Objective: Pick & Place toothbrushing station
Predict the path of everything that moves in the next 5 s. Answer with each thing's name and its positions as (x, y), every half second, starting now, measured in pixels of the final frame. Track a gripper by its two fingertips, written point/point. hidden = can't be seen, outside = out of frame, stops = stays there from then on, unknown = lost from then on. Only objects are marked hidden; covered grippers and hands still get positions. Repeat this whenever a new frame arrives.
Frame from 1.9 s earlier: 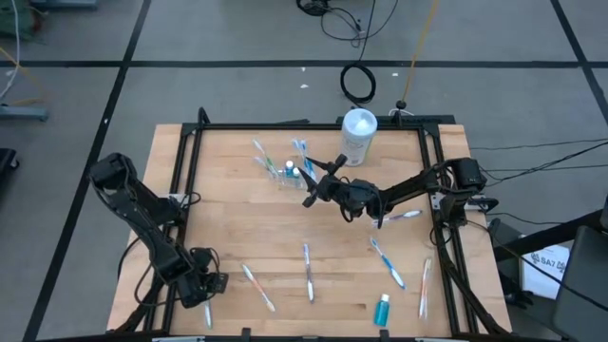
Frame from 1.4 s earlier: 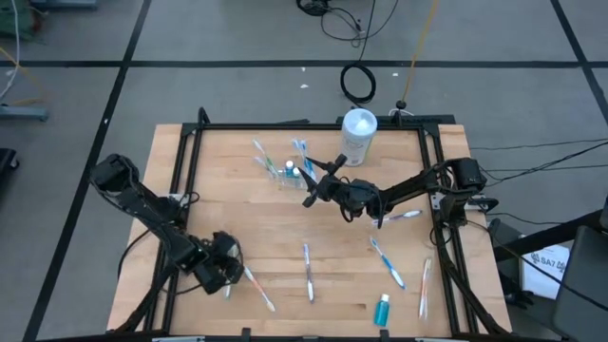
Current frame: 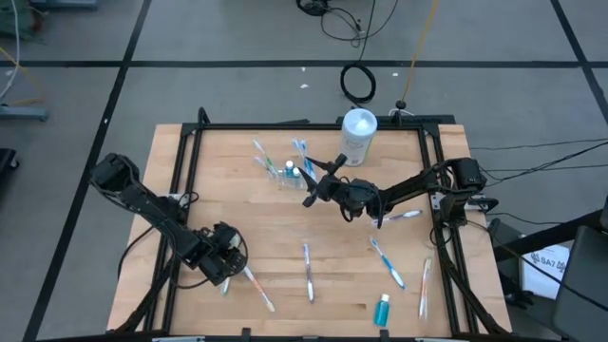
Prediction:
green and white toothbrush: (230, 270) (238, 253) (245, 235) (258, 185) (276, 157) (281, 147) (283, 147) (284, 156) stops
robot's left gripper: (229, 243)/(238, 250) (231, 247)/(233, 248) (246, 233)/(246, 233) (258, 165)/(259, 165) (279, 146)/(280, 146) (283, 133)/(283, 133) (284, 136)/(285, 136) (288, 146)/(288, 146) (281, 147)/(282, 147) (287, 148)/(289, 149) (281, 144)/(290, 148)
robot's right gripper: (299, 167)/(306, 158) (299, 167)/(306, 158) (299, 167)/(306, 158) (299, 167)/(306, 157) (302, 165)/(309, 156) (314, 173)/(319, 163) (335, 181)/(340, 170) stops

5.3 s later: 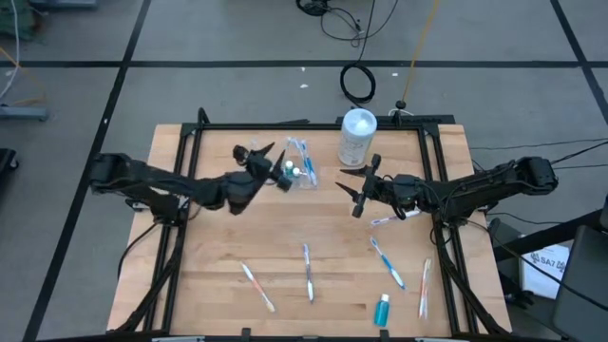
small teal mouthwash bottle: (382, 311) (382, 311) (382, 311) (382, 311) (382, 311) (382, 311) (382, 311) (380, 312) (377, 314) (366, 296) (353, 275)
robot's left gripper: (275, 143)/(285, 150) (273, 200)/(278, 210) (272, 211)/(275, 222) (273, 201)/(277, 211) (271, 200)/(275, 210) (272, 199)/(276, 210) (273, 196)/(276, 207) stops
robot's right gripper: (336, 182)/(340, 171) (332, 190)/(335, 178) (323, 229)/(324, 213) (337, 278)/(338, 263) (375, 301)/(386, 296) (382, 298)/(394, 297) (381, 299)/(392, 298) (377, 303)/(386, 303) (376, 302)/(382, 302) (362, 287)/(366, 285) (349, 267)/(352, 264)

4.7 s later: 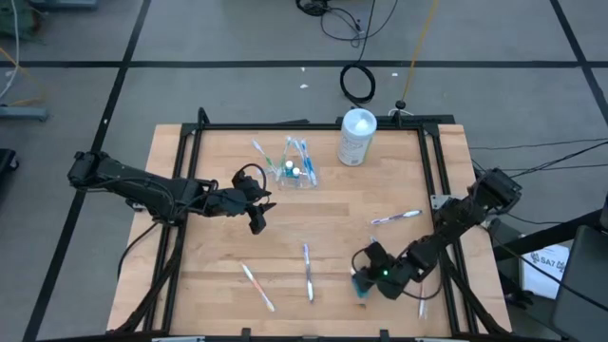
small teal mouthwash bottle: (359, 284) (348, 269) (333, 247) (310, 197) (299, 194) (295, 197) (296, 202) stops
robot's left gripper: (272, 193)/(276, 203) (272, 193)/(276, 203) (269, 191)/(273, 201) (268, 188)/(272, 198) (269, 183)/(273, 193) (285, 193)/(288, 203) (287, 192)/(290, 203) (288, 193)/(291, 204) (293, 191)/(297, 201) (295, 192)/(299, 202) (290, 191)/(294, 201)
robot's right gripper: (355, 276)/(359, 273) (344, 267)/(348, 264) (328, 251)/(331, 248) (309, 183)/(312, 178) (292, 191)/(294, 185) (292, 198)/(293, 192) stops

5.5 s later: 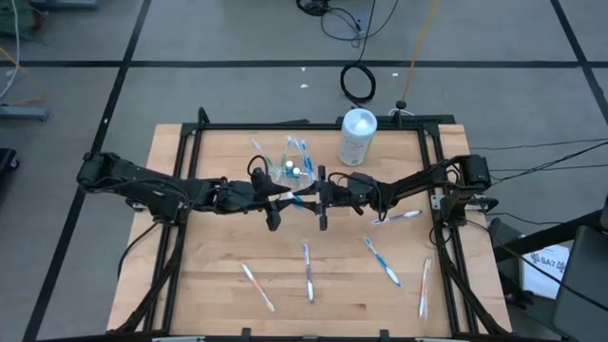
small teal mouthwash bottle: (295, 200) (295, 200) (295, 199) (294, 195) (289, 180) (288, 171) (285, 166) (285, 165) (289, 170) (288, 175) (287, 177)
robot's left gripper: (291, 189)/(295, 198) (292, 188)/(296, 198) (292, 190)/(295, 197) (291, 187)/(293, 192) (281, 173)/(285, 177) (292, 165)/(295, 170) (282, 155)/(286, 160) (288, 143)/(292, 148) (299, 180)/(301, 187) (293, 177)/(298, 181) (292, 170)/(296, 174)
robot's right gripper: (292, 202)/(292, 195) (292, 201)/(292, 195) (292, 201)/(292, 195) (293, 200)/(293, 191) (301, 196)/(305, 185) (302, 197)/(306, 186) (302, 203)/(304, 192) stops

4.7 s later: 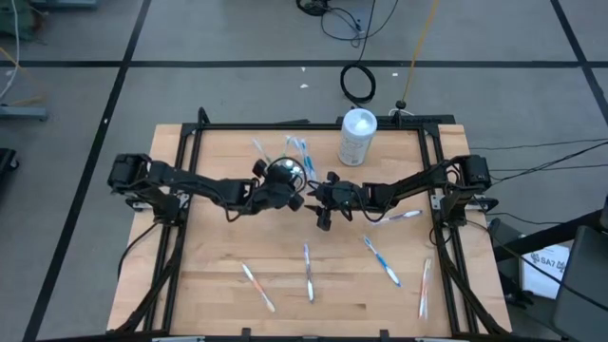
robot's left gripper: (292, 171)/(297, 175) (292, 170)/(296, 174) (287, 168)/(292, 172) (286, 163)/(291, 167) (286, 161)/(291, 165) (285, 160)/(292, 168) (285, 159)/(292, 168) (281, 162)/(286, 172) (279, 168)/(284, 179) (281, 165)/(286, 176) (284, 148)/(291, 159)
robot's right gripper: (305, 205)/(307, 195) (305, 205)/(307, 195) (304, 205)/(307, 195) (304, 205)/(307, 195) (303, 204)/(306, 194) (303, 204)/(306, 194) (304, 205)/(306, 195) (331, 218)/(334, 206) (387, 223)/(389, 212) (384, 226)/(385, 215) (376, 223)/(376, 221)

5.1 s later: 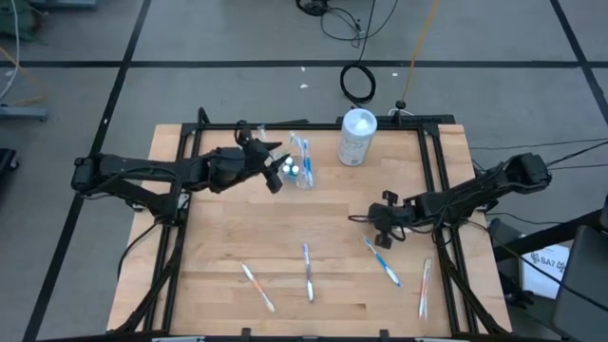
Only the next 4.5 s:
purple and white toothbrush: hidden (351, 186) (338, 179) (316, 167) (299, 158) (302, 161) (306, 164) stops
robot's left gripper: (283, 144)/(290, 154) (285, 140)/(292, 151) (268, 154)/(274, 165) (258, 173)/(263, 184) (243, 179)/(248, 190) (240, 178)/(246, 189) (241, 188)/(247, 199) (242, 199)/(247, 210) (250, 238)/(252, 250) (265, 277)/(259, 289)
robot's right gripper: (370, 222)/(370, 221) (346, 174)/(346, 173) (344, 184)/(344, 184) (310, 170)/(310, 170) (298, 151)/(298, 150) (302, 155)/(302, 155) (302, 161)/(305, 159) (300, 162)/(306, 155) (308, 174)/(312, 165) (308, 175)/(312, 166)

